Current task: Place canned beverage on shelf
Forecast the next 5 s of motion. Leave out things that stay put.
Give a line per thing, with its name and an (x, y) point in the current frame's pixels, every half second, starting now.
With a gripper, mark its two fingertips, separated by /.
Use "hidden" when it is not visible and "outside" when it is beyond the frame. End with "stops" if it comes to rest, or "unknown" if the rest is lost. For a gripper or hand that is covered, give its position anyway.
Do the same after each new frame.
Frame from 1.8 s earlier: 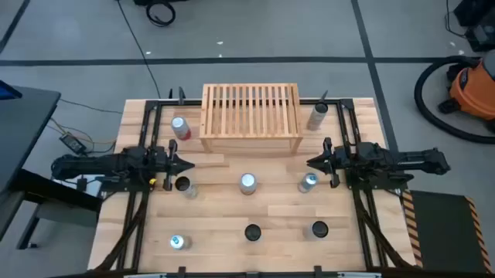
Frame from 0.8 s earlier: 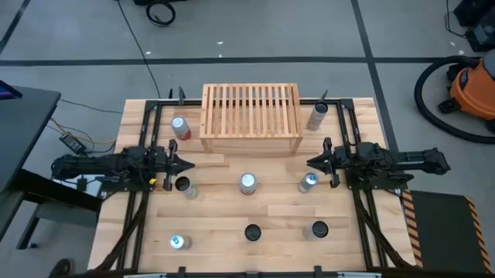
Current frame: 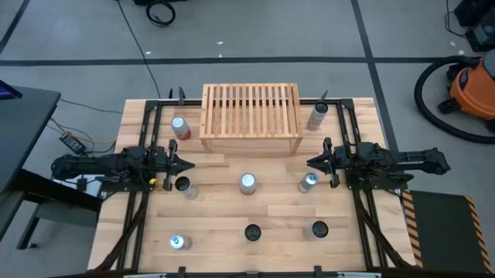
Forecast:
robot's right gripper: (307, 164)/(306, 161) (307, 164)/(306, 161) (307, 164)/(306, 161) (307, 164)/(306, 161) (307, 164)/(306, 161) (307, 163)/(307, 160) (312, 156)/(312, 154) (314, 148)/(314, 145) (315, 147)/(315, 144) (317, 144)/(317, 141) (317, 147)/(317, 140)

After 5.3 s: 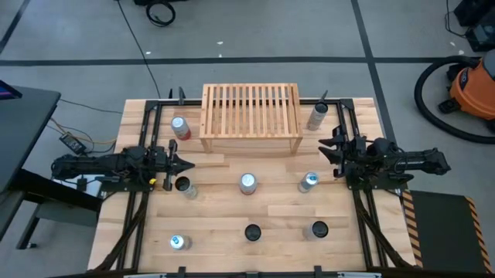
robot's right gripper: (318, 146)/(318, 140) (319, 146)/(319, 139) (320, 144)/(321, 137) (319, 147)/(320, 135) (318, 144)/(322, 125) (324, 143)/(327, 124) (321, 143)/(324, 124) (326, 142)/(328, 123) (314, 164)/(315, 148) (312, 181)/(310, 165) (316, 187)/(315, 171)

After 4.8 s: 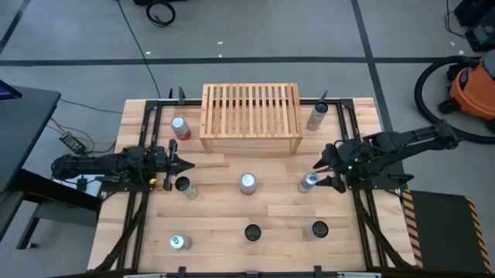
slim teal and silver can: (308, 182) (308, 182) (308, 182) (308, 182) (308, 182) (307, 182) (307, 182) (306, 181) (307, 163) (302, 134) (298, 107)
robot's right gripper: (315, 185)/(314, 169) (313, 186)/(313, 170) (312, 188)/(312, 172) (311, 189)/(313, 173) (310, 190)/(312, 174) (308, 190)/(310, 174) (307, 188)/(308, 177) (305, 186)/(307, 175) (305, 169)/(308, 157) (302, 137)/(306, 125) (297, 112)/(302, 100)

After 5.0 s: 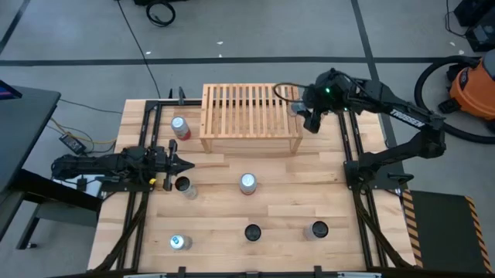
slim teal and silver can: (298, 107) (292, 93) stops
robot's right gripper: (297, 112)/(302, 100) (291, 98)/(296, 86) (291, 94)/(296, 83) (289, 96)/(293, 87) (286, 95)/(290, 85) (288, 94)/(292, 84) (287, 96)/(291, 86) (287, 96)/(292, 86) (287, 96)/(292, 86) (287, 96)/(292, 85) (288, 94)/(293, 82)

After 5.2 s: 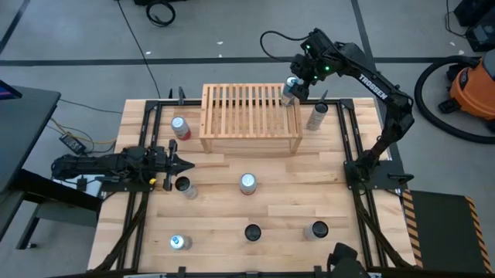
robot's right gripper: (289, 92)/(295, 80) (291, 90)/(297, 77) (292, 87)/(298, 74) (303, 83)/(311, 70) (311, 98)/(318, 85) (313, 110)/(319, 97) (317, 115)/(323, 100) (317, 110)/(324, 96) stops

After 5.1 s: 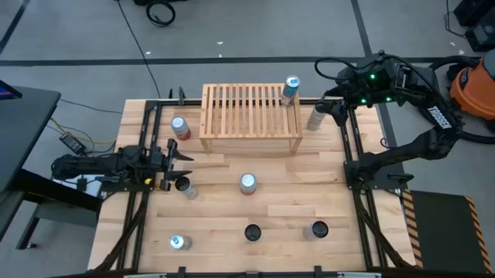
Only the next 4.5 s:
robot's left gripper: (194, 161)/(192, 172) (194, 159)/(192, 171) (193, 158)/(190, 171) (195, 172)/(191, 184) (194, 171)/(191, 184) (194, 174)/(190, 186) (194, 174)/(190, 186) (195, 170)/(192, 182) stops

